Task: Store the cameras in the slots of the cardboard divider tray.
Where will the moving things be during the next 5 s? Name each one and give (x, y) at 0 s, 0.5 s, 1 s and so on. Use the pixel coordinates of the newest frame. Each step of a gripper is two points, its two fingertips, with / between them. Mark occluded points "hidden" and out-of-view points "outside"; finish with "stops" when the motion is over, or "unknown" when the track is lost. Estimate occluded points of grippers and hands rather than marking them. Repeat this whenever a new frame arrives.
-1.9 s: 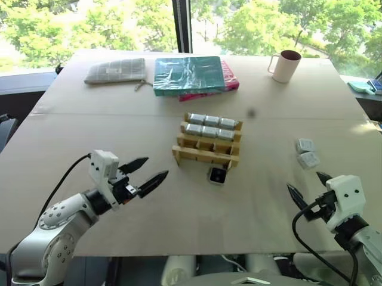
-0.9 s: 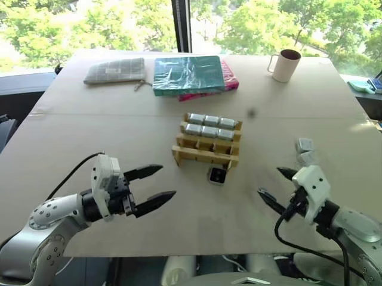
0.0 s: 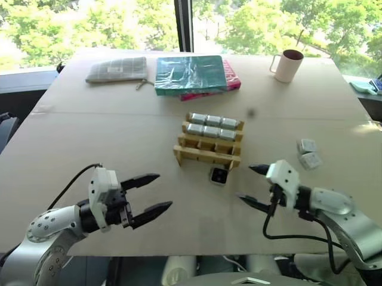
small silver camera: (309, 160) (309, 160) (309, 160) (281, 153) (253, 147) (230, 141) (194, 128) (192, 134) (192, 137) (188, 141) (190, 141)
left gripper: (160, 175)/(173, 202) (165, 167)/(177, 197) (176, 165)/(185, 200) (197, 158)/(203, 179) (217, 151)/(221, 158) (233, 144)/(236, 141) (195, 125)/(196, 133) (193, 128)/(193, 139) (192, 131)/(192, 143) (190, 133)/(190, 146) (194, 123)/(201, 144)
right gripper: (236, 194)/(248, 166) (284, 160)/(312, 151) (295, 161)/(317, 155) (269, 158)/(285, 145) (243, 155)/(253, 135) (216, 162)/(223, 124) (242, 159)/(257, 127) (250, 166)/(267, 136) (252, 168)/(269, 138) (256, 166)/(275, 137) (279, 160)/(304, 143)

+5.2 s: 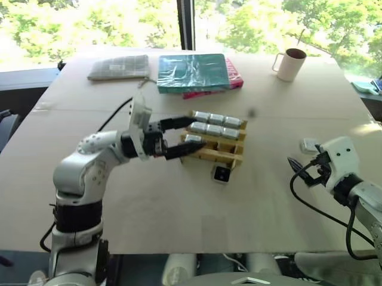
small silver camera: (306, 146) (306, 146) (309, 146) (268, 139) (230, 131) (213, 129) (204, 132) (210, 141) (209, 144) stops
left gripper: (196, 119)/(206, 143) (198, 146)/(212, 173) (199, 147)/(210, 180) (225, 138)/(234, 150) (235, 134)/(240, 136) (216, 127)/(220, 136) (206, 127)/(209, 139) (213, 135)/(214, 148) (213, 133)/(212, 148) (196, 129)/(205, 152) (170, 161)/(179, 189)
right gripper: (288, 157)/(315, 145) (295, 145)/(318, 143) (300, 145)/(318, 143) (259, 147)/(269, 131) (233, 150)/(241, 122) (250, 159)/(263, 128) (258, 165)/(276, 133) (255, 171)/(273, 139) (247, 175)/(263, 143) (223, 187)/(232, 154) (217, 194)/(217, 163)

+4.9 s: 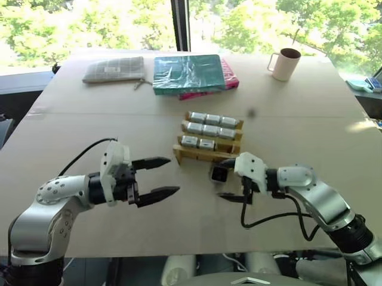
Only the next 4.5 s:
silver camera with black face: (218, 176) (218, 172) (216, 164) (212, 145) (214, 130) (218, 124) (228, 133) (226, 145) stops
left gripper: (171, 160)/(180, 188) (170, 161)/(180, 186) (183, 156)/(192, 170) (217, 144)/(220, 142) (218, 129)/(220, 128) (221, 118)/(222, 127) (231, 126)/(231, 137) (230, 140)/(230, 151) (233, 139)/(229, 153) (193, 82)/(207, 96)
right gripper: (217, 194)/(217, 164) (218, 188)/(219, 161) (216, 174)/(218, 154) (214, 158)/(219, 134) (235, 150)/(244, 117) (268, 137)/(274, 105) (278, 137)/(284, 104) (282, 146)/(288, 113) (292, 153)/(299, 120) (282, 151)/(298, 123)

